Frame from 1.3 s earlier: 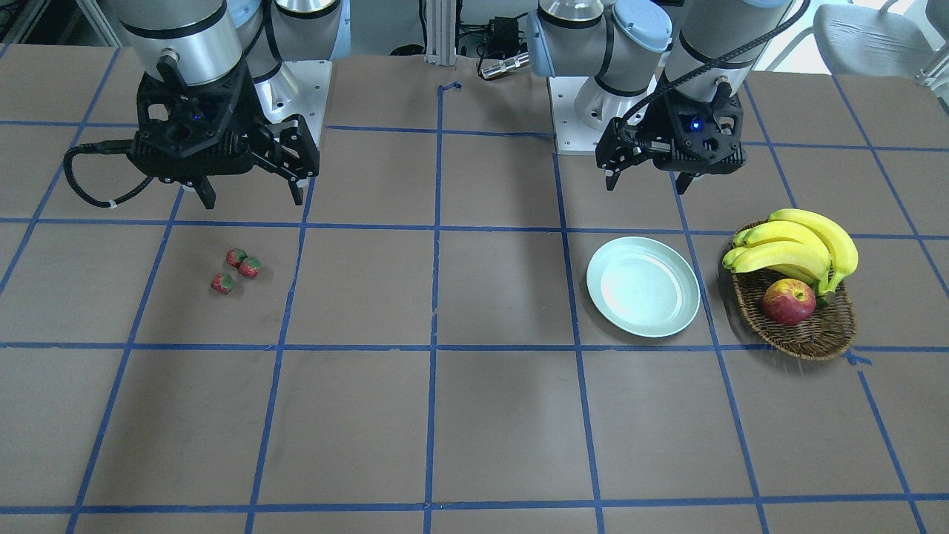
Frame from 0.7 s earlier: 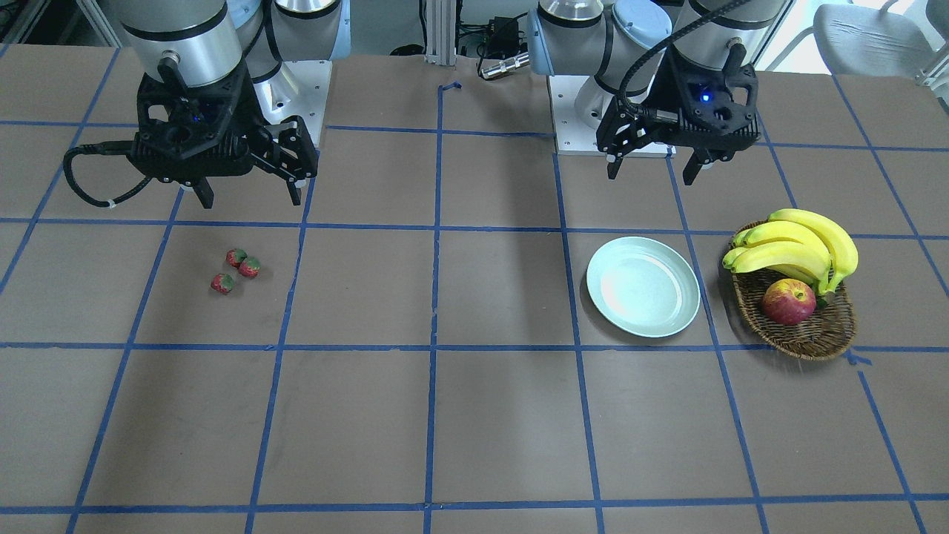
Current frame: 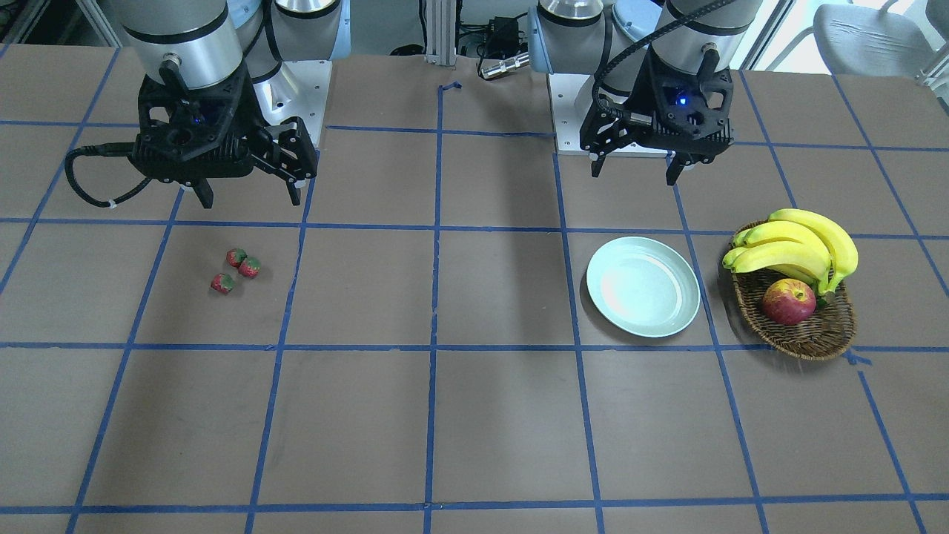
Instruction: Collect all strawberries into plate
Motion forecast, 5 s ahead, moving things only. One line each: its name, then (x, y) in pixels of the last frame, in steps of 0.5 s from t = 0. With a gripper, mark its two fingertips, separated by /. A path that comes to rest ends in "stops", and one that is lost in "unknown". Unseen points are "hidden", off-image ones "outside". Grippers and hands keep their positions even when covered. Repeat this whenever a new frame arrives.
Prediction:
red strawberry: (249, 267) (249, 267) (249, 267) (249, 267) hidden hidden hidden (254, 261) (281, 261) (317, 261) (353, 261)
red strawberry: (236, 257) (236, 257) (236, 257) (236, 257) hidden hidden hidden hidden hidden hidden (252, 242)
robot's left gripper: (665, 181)/(597, 175) (667, 182)/(599, 176) (665, 186)/(598, 181) (660, 188)/(594, 183) (658, 195)/(593, 190) (656, 197)/(591, 191) (655, 197)/(590, 191) (658, 200)/(593, 194) (658, 201)/(593, 195) stops
robot's right gripper: (294, 199)/(215, 202) (293, 198)/(214, 201) (291, 219)/(221, 219) (265, 265)/(212, 255) (275, 271)/(229, 262) (262, 269)/(248, 266) (262, 268)/(247, 265) (269, 261)/(245, 257) (273, 257)/(252, 254) (285, 260)/(267, 258) (355, 259)/(336, 257)

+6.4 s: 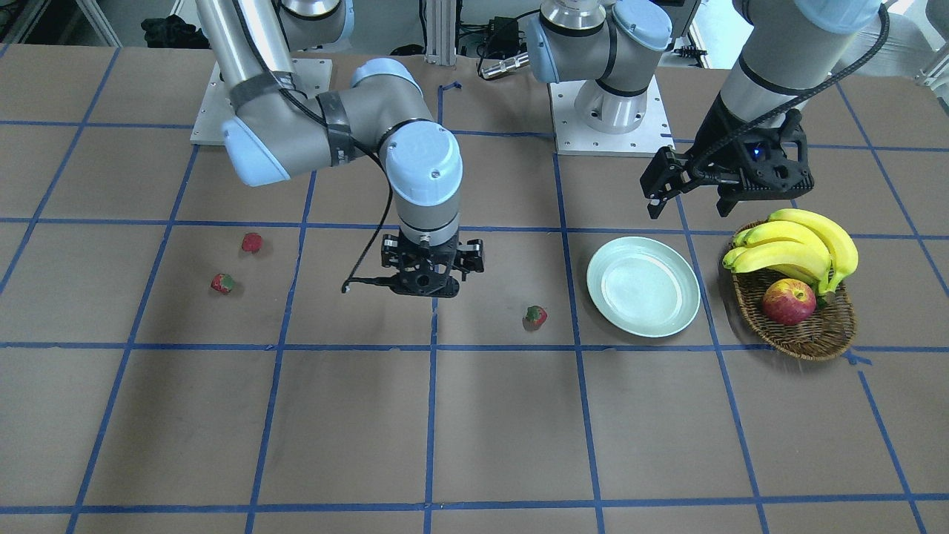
red strawberry: (252, 242) hidden hidden (252, 242) (252, 242) (260, 244) (274, 249) hidden hidden hidden (509, 314)
robot's left gripper: (717, 212)/(654, 215) (717, 212)/(654, 215) (715, 213)/(652, 216) (712, 213)/(650, 216) (715, 212)/(652, 215) (716, 209)/(653, 212) (711, 215)/(649, 218) (709, 223)/(648, 226) (706, 234)/(646, 237) (698, 238)/(639, 242) (673, 246)/(618, 250)
robot's right gripper: (460, 272)/(406, 269) (326, 258)/(271, 247) (276, 251)/(223, 236) (279, 238)/(230, 225) (277, 245)/(235, 233) (269, 245)/(244, 237) (279, 247)/(263, 243) (368, 262)/(351, 258) (471, 275)/(454, 271) (516, 285)/(494, 282) (474, 286)/(422, 275)

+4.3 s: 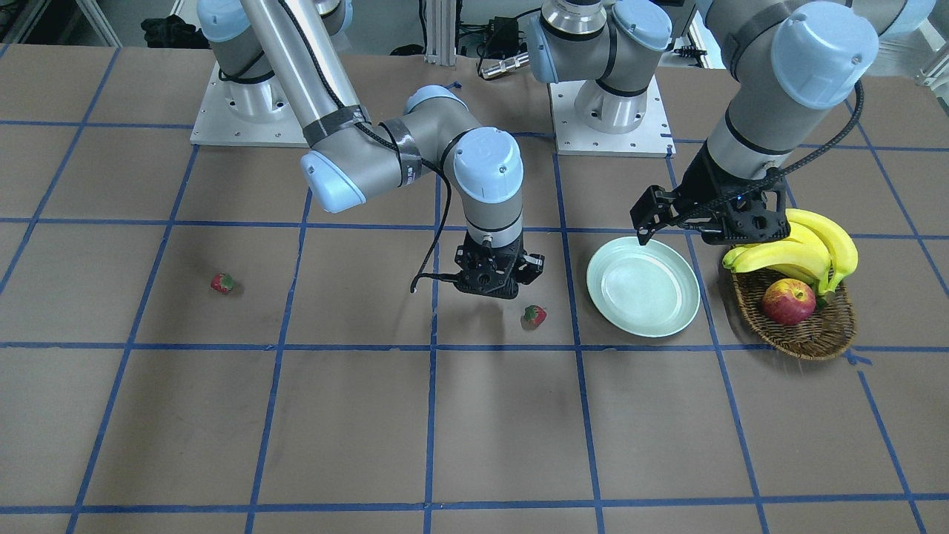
red strawberry: (534, 316) (534, 316) (534, 316) (534, 316) (534, 316) (534, 316) (534, 316) (533, 315) (531, 315) (530, 314) (562, 314)
red strawberry: (222, 283) (222, 283) (222, 283) (222, 283) (222, 283) (221, 283) (220, 283) (230, 285) (249, 288) (308, 283) (388, 276)
robot's left gripper: (702, 237)/(643, 241) (683, 240)/(627, 244) (645, 271)/(591, 276) (604, 300)/(551, 305) (577, 308)/(528, 304) (564, 302)/(525, 297) (558, 306)/(522, 301) (549, 307)/(524, 303) (549, 312)/(523, 307) (542, 312)/(523, 308) (562, 313)/(541, 308)
robot's right gripper: (510, 284)/(492, 281) (508, 284)/(465, 277) (361, 287)/(304, 273) (226, 297)/(169, 287) (239, 296)/(188, 289) (251, 287)/(203, 281) (247, 285)/(204, 278) (236, 286)/(216, 282) (259, 289)/(239, 286) (340, 284)/(321, 280) (426, 271)/(408, 269)

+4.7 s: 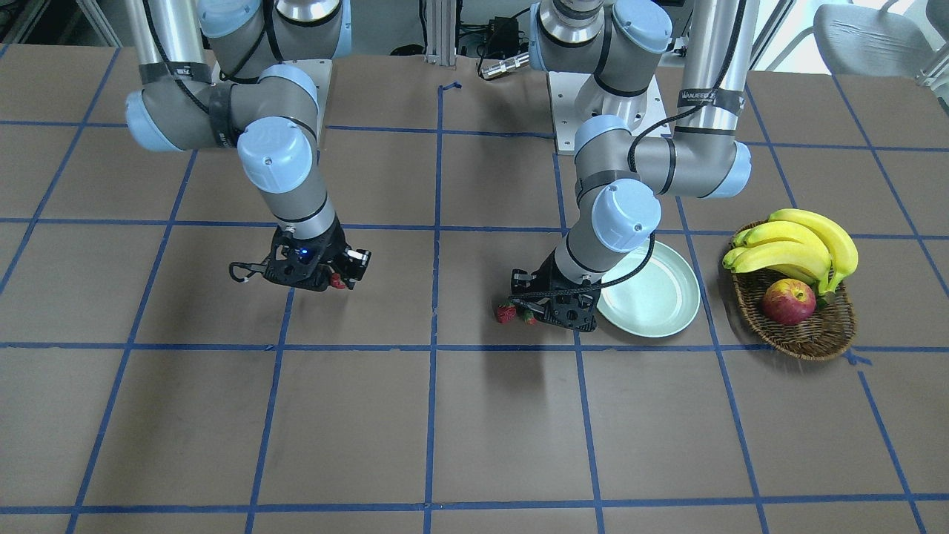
red strawberry: (529, 314) (592, 313) (632, 299) (669, 283) (668, 304) (668, 311) stops
red strawberry: (338, 280) (434, 271) (451, 277) (458, 284) stops
robot's left gripper: (544, 312)/(524, 308) (596, 310)/(575, 306) (684, 290)/(665, 290) (679, 275)/(662, 276) (687, 275)/(650, 275) (659, 289)/(610, 287) (592, 314)/(539, 305) (550, 322)/(501, 310) (532, 322)/(487, 309) (518, 320)/(500, 315) (583, 319)/(566, 317)
robot's right gripper: (385, 279)/(367, 276) (451, 268)/(433, 267) (476, 276)/(453, 275) (448, 276)/(398, 269) (337, 259)/(273, 245) (274, 217)/(195, 203) (272, 235)/(193, 225) (275, 200)/(196, 191) (270, 209)/(190, 200) (270, 206)/(190, 196) (272, 200)/(193, 190)

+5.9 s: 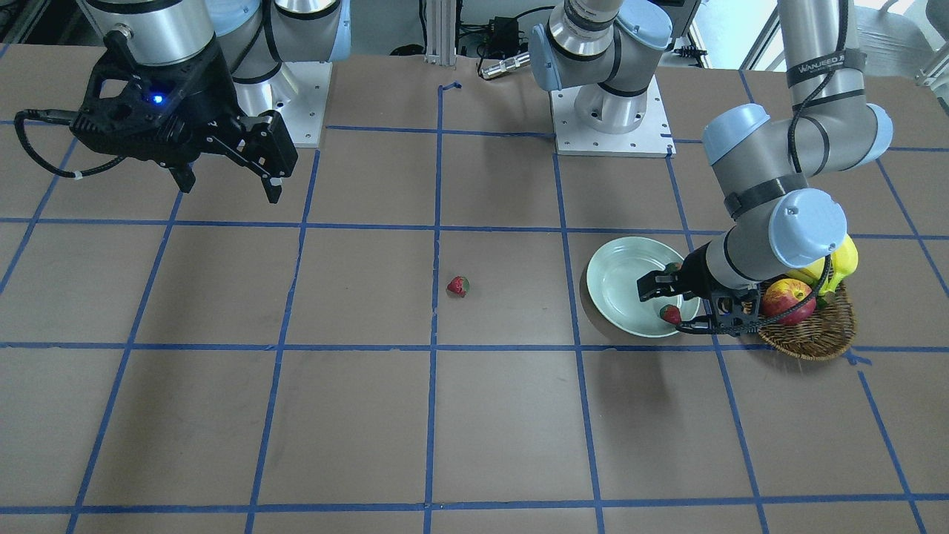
red strawberry: (458, 285) (458, 285) (458, 285) (458, 285) (458, 285) (458, 285) (470, 298) (563, 299) (647, 299) (641, 302) (635, 305)
robot's left gripper: (678, 294)/(644, 296) (645, 293)/(594, 295) (560, 295)/(508, 297) (500, 290)/(452, 294) (483, 285)/(440, 289) (471, 284)/(446, 286) (473, 291)/(456, 293) (583, 308)/(564, 311) (657, 291)/(640, 294) (680, 286)/(640, 289) (736, 290)/(678, 294)

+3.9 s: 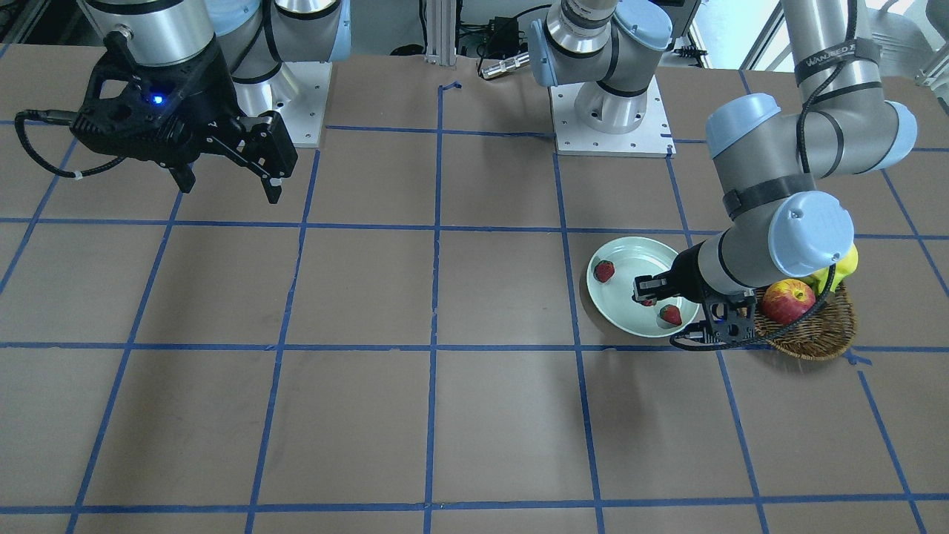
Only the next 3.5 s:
robot's left gripper: (653, 295)/(636, 297) (671, 286)/(640, 288) (725, 291)/(669, 295) (756, 274)/(692, 277) (732, 250)/(662, 248) (702, 227)/(631, 221) (681, 218)/(609, 209) (680, 200)/(607, 191)

